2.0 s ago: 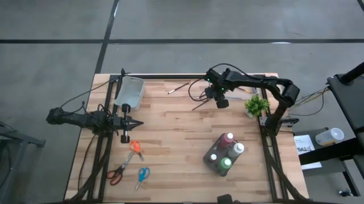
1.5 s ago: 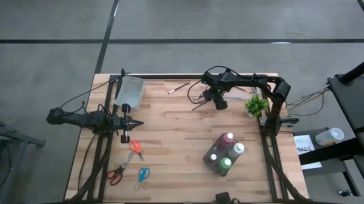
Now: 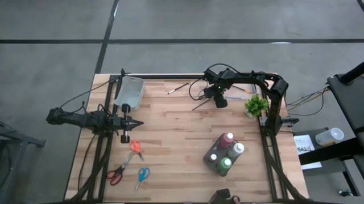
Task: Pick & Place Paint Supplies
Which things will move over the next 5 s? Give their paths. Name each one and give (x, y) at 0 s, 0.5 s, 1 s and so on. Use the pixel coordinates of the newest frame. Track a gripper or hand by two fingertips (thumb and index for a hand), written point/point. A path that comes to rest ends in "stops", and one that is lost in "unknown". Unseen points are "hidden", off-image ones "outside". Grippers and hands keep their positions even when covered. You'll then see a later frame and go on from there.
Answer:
dark thin paintbrush: (201, 105) (201, 103) (201, 101) (200, 98) (207, 90) (220, 83) (229, 84) (234, 86) stops
robot's right gripper: (214, 100)/(213, 96) (214, 99)/(214, 98) (214, 98)/(214, 98) (212, 97)/(212, 97) (213, 90)/(212, 90) (234, 84)/(234, 84) (248, 90)/(248, 90) (252, 88)/(252, 87) (252, 89)/(252, 89) stops

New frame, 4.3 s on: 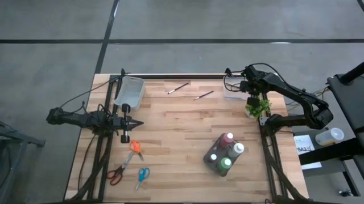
robot's right gripper: (252, 89)/(252, 89) (252, 90)/(252, 89) (252, 93)/(253, 89) (251, 90)/(253, 86) (240, 82)/(241, 78) (221, 91)/(220, 87) (211, 92)/(210, 89) (203, 93)/(202, 89) (198, 98)/(197, 95) stops

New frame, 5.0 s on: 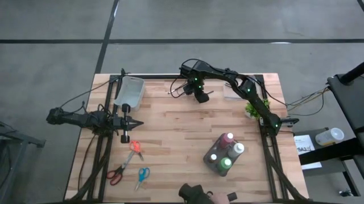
black paintbrush with silver ferrule: (204, 95) (204, 95) (204, 95) (204, 95) (204, 96) (204, 96) (205, 95) (209, 84) (224, 82) (239, 85) (241, 87)
robot's right gripper: (197, 99)/(196, 97) (197, 100)/(196, 98) (197, 100)/(196, 98) (197, 101)/(196, 98) (196, 99)/(196, 99) (196, 99)/(196, 98) (197, 97)/(197, 97) (199, 86)/(199, 86) (214, 83)/(214, 83) (229, 85)/(229, 84) (233, 87)/(233, 86)

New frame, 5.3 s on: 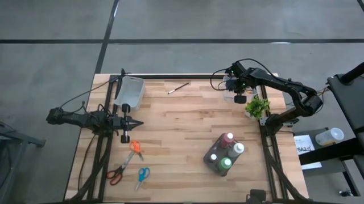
black paintbrush with silver ferrule: (241, 89) (239, 88) (236, 86) (234, 85) (234, 84) hidden hidden hidden (234, 84) (234, 84) hidden
human hand: outside outside outside outside outside outside (177, 200)/(175, 192) (173, 199)/(171, 190) (169, 198)/(167, 188) (168, 199)/(166, 190) (174, 200)/(174, 194)
robot's right gripper: (234, 89)/(234, 89) (233, 90)/(233, 90) (231, 90)/(231, 85) (225, 83)/(226, 77) (199, 69)/(202, 66) (180, 78)/(184, 75) (174, 83)/(178, 80) (173, 86)/(177, 83) (172, 88)/(175, 86) (171, 83)/(175, 79) (169, 81)/(172, 77)

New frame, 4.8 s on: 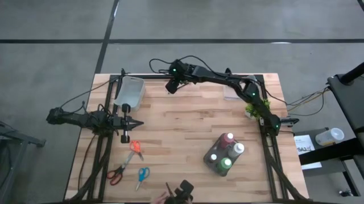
human hand: (167, 199)/(166, 193) (182, 201)/(182, 195) (185, 200)/(185, 191) (187, 202)/(185, 197) outside outside outside outside outside outside outside
robot's left gripper: (143, 123)/(143, 123) (143, 123)/(143, 123) (143, 123)/(143, 123) (143, 123)/(143, 123) (143, 123)/(143, 123) (143, 123)/(143, 123) (143, 123)/(143, 123) (141, 116)/(141, 116) (137, 110)/(137, 110) (147, 111)/(147, 111) (150, 102)/(150, 102)
robot's right gripper: (171, 80)/(174, 76) (179, 82)/(182, 78) (180, 81)/(183, 78) (179, 87)/(182, 84) (184, 87)/(186, 83) (188, 87)/(190, 82) (187, 84)/(189, 79) stops

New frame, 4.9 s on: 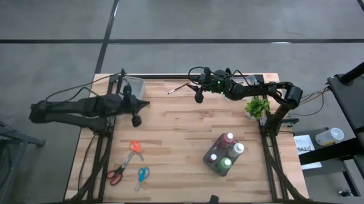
robot's left gripper: (149, 102)/(149, 102) (150, 100)/(150, 100) (155, 100)/(155, 100) (154, 98)/(154, 98) (161, 87)/(161, 87) (169, 89)/(169, 89) (169, 91)/(169, 91) (169, 91)/(169, 91) (169, 91)/(169, 91) (171, 84)/(171, 84) (173, 90)/(173, 90)

